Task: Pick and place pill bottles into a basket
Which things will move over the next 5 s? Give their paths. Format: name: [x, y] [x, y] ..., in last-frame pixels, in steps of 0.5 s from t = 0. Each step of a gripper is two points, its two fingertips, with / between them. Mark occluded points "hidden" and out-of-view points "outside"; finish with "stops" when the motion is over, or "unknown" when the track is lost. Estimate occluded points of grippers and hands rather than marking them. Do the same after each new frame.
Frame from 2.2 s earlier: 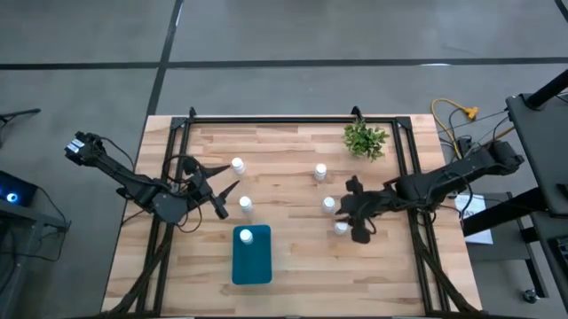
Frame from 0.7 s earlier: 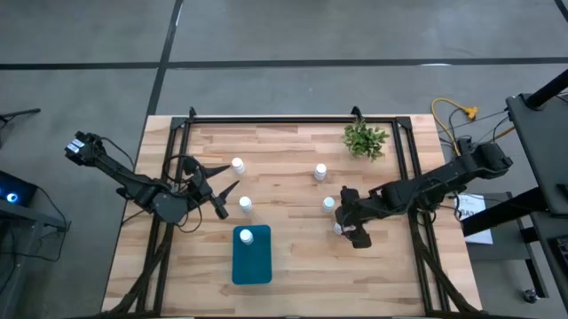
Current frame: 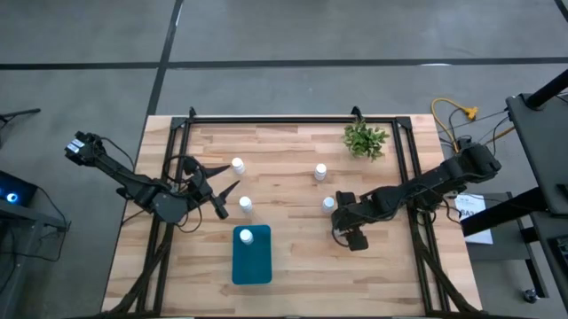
robot's right gripper: [341, 235]/[337, 221] [339, 232]/[337, 224] [335, 234]/[333, 226] [318, 234]/[315, 225] [291, 236]/[288, 228] [280, 231]/[277, 223] [268, 235]/[264, 227] [263, 238]/[259, 230] stops

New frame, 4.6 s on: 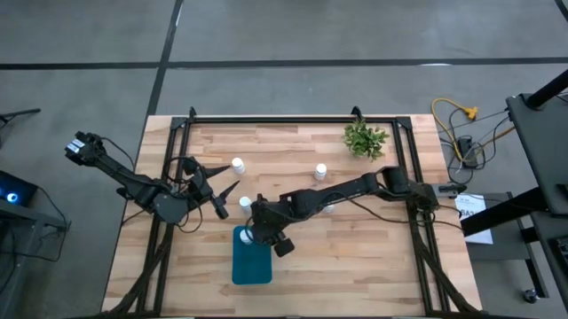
robot's right gripper: [262, 240]/[258, 233] [262, 241]/[258, 232] [262, 240]/[257, 230] [259, 237]/[254, 226] [273, 235]/[267, 224] [284, 233]/[278, 222] [298, 221]/[294, 209] [318, 215]/[315, 203] [324, 209]/[322, 198] [327, 210]/[325, 200] [326, 206]/[323, 195]

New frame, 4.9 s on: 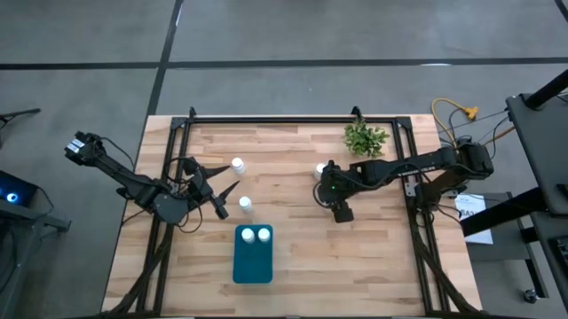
white pill bottle: [328, 206] [328, 206] [328, 206] [328, 206] [328, 205] [324, 202] [312, 201] [299, 219] [291, 232] [279, 239] hidden
robot's right gripper: [325, 206]/[323, 196] [326, 207]/[323, 196] [329, 208]/[326, 198] [328, 207]/[325, 197] [327, 206]/[325, 198] [324, 204]/[322, 196] [312, 204]/[310, 196] [299, 229]/[294, 220] [295, 234]/[291, 226] [281, 243]/[277, 234] [275, 248]/[273, 239]

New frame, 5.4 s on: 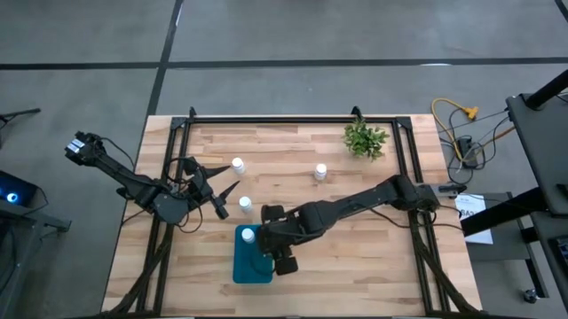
robot's right gripper: [269, 250]/[267, 241] [266, 254]/[264, 245] [265, 251]/[263, 242] [264, 251]/[262, 242] [264, 251]/[262, 242] [264, 251]/[262, 242] [265, 250]/[262, 241] [266, 253]/[263, 241] [262, 253]/[258, 241] [270, 235]/[267, 222] [281, 215]/[280, 202]

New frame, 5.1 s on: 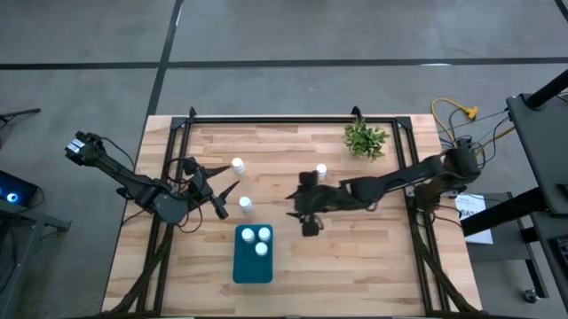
robot's right gripper: [286, 212]/[286, 199] [306, 192]/[308, 180] [319, 190]/[318, 178] [331, 179]/[330, 168] [329, 176]/[330, 166] [325, 178]/[326, 168] [324, 176]/[325, 167] [319, 177]/[320, 168] [318, 176]/[319, 170] stops

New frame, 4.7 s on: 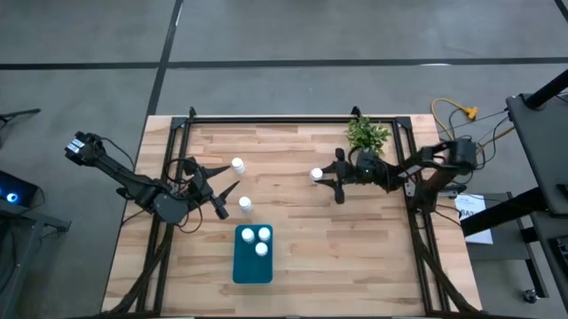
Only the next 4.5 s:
white pill bottle: [316, 176] [316, 165] [302, 162] [293, 161] [286, 161] [282, 161] stops
robot's left gripper: [230, 167]/[239, 180] [231, 166]/[240, 179] [245, 169]/[254, 182] [256, 167]/[265, 179] [257, 166]/[267, 178] [259, 166]/[269, 178] [265, 163]/[274, 174] [271, 161]/[281, 172] stops
robot's right gripper: [314, 179]/[315, 173] [315, 166]/[318, 161] [302, 163]/[304, 159] [294, 162]/[295, 158] [288, 160]/[289, 156] [283, 159]/[285, 156] [281, 161]/[282, 157] stops

